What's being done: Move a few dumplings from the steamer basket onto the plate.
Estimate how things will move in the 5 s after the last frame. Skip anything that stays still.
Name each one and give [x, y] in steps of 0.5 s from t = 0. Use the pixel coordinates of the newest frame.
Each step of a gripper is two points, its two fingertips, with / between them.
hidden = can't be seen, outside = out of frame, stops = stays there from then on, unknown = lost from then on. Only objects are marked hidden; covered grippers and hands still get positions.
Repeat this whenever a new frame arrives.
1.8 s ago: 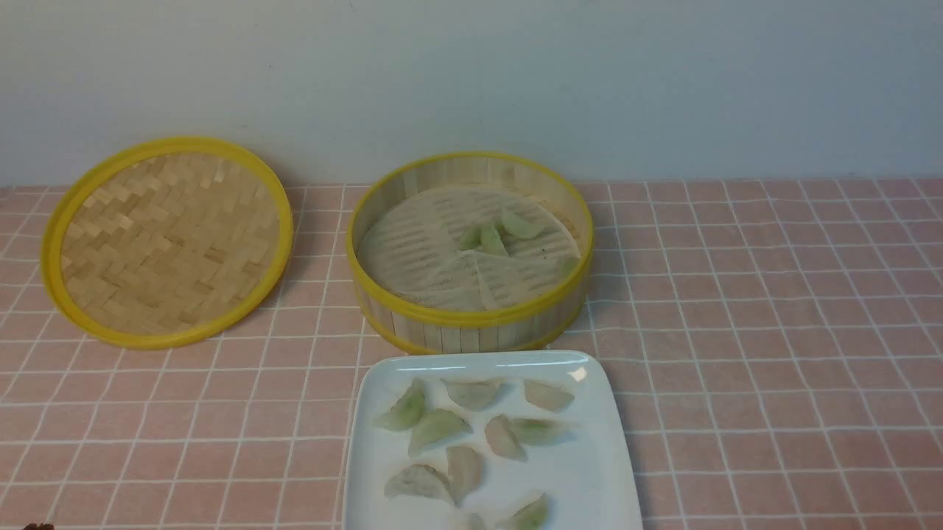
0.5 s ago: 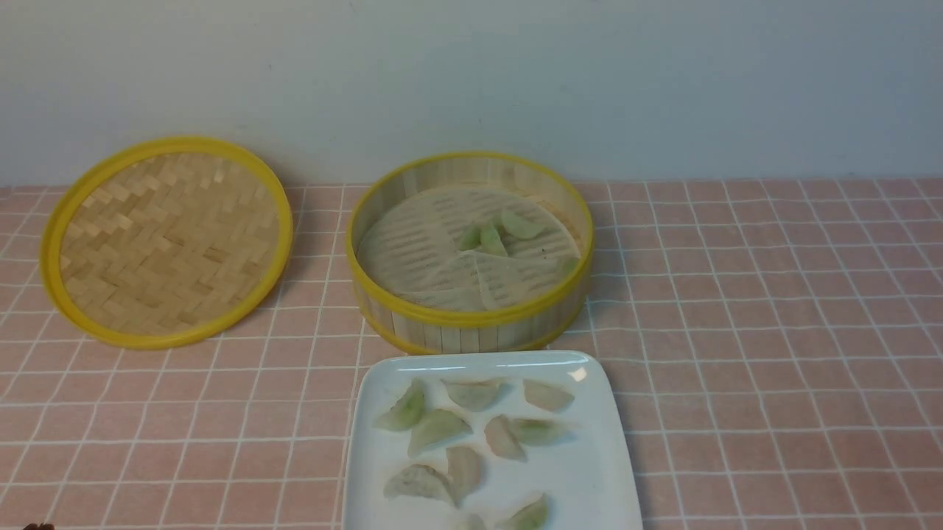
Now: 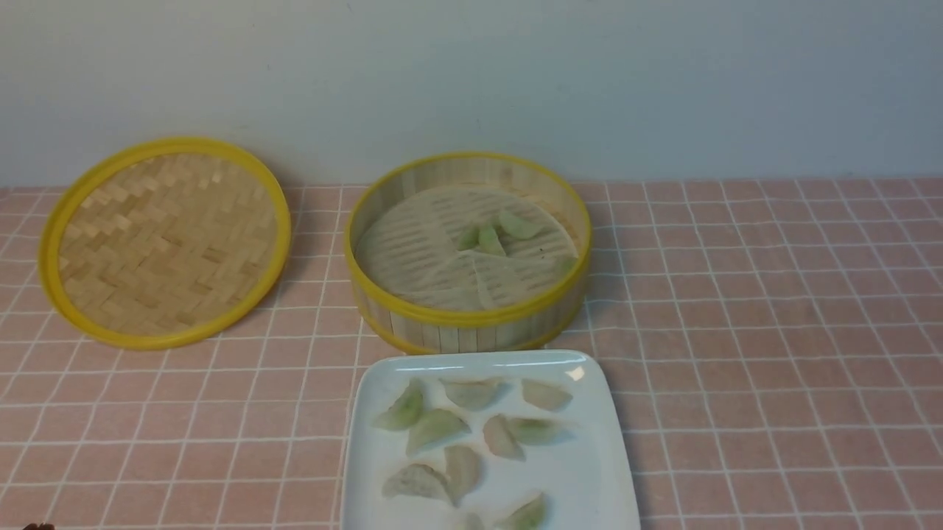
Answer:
pale green dumpling: [520, 225] [520, 225] [520, 225] [520, 225] [520, 231] [547, 165] [592, 459] [570, 473] [576, 478] stops
robot's right gripper: outside [785, 204]/[785, 204] [579, 171]/[580, 171] [506, 218]/[528, 205] [508, 234]/[532, 215] [518, 168]/[544, 154] [563, 461]/[592, 443] [516, 396]/[570, 363] [490, 220]/[528, 198] [486, 251]/[508, 238] [508, 169]/[522, 163]

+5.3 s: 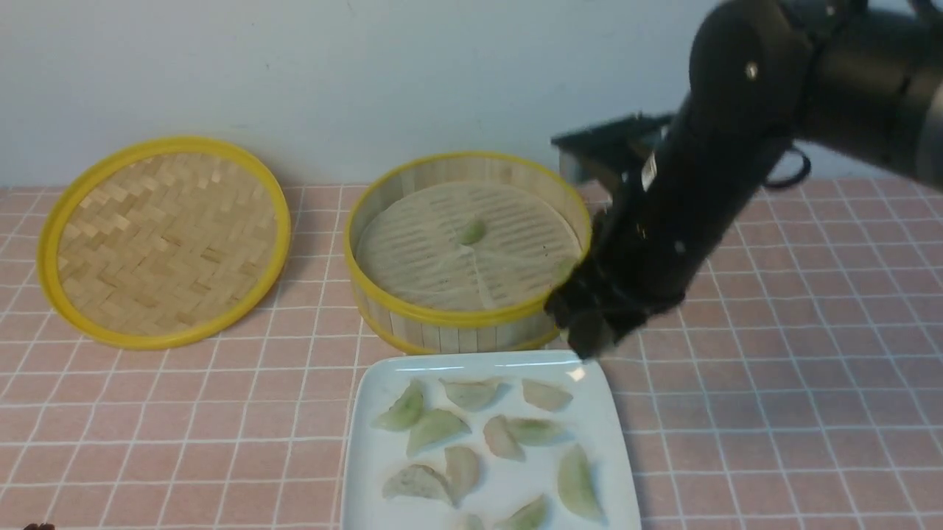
pale green dumpling: [586, 334] [569, 435] [556, 515] stops
robot's right gripper: [575, 338]/[591, 330] outside/[580, 520] [582, 429]/[614, 404] outside outside outside outside outside outside stops

